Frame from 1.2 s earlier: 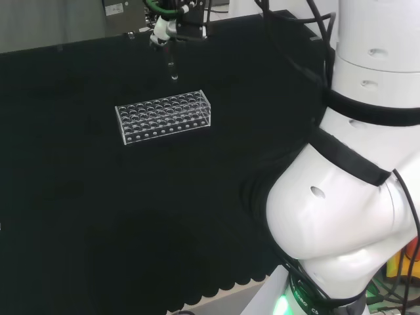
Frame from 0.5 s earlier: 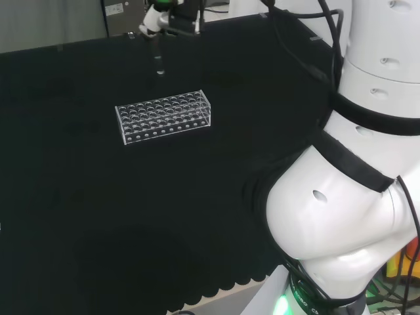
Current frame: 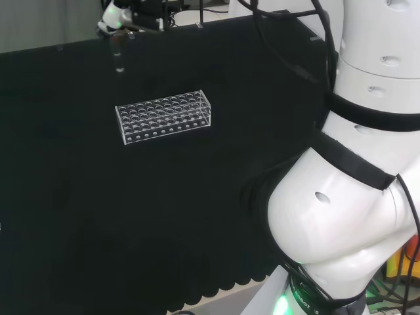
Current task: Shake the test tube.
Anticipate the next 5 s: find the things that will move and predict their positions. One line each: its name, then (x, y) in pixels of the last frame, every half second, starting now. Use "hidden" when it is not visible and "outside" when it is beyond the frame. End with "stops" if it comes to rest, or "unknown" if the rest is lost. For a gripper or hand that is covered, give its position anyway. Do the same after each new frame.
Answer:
clear glass test tube: (115, 51) (129, 51) (190, 47) (228, 36) (232, 32) (207, 37) (144, 53) (136, 58) (171, 54) (196, 51) (183, 53)
robot's hand: (107, 31) (118, 32) (181, 31) (229, 13) (240, 16) (209, 19) (121, 39) (115, 41) (161, 37) (195, 34) (176, 36)

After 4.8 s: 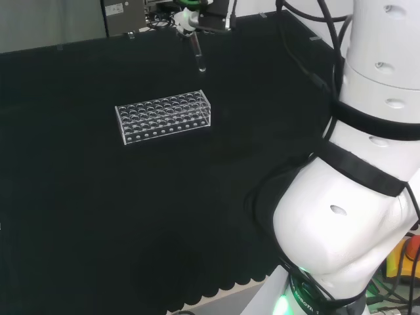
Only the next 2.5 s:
clear glass test tube: (197, 51) (161, 56) (117, 58) (134, 56) (181, 51) (197, 51)
robot's hand: (188, 35) (150, 37) (106, 38) (123, 38) (174, 35) (192, 34)

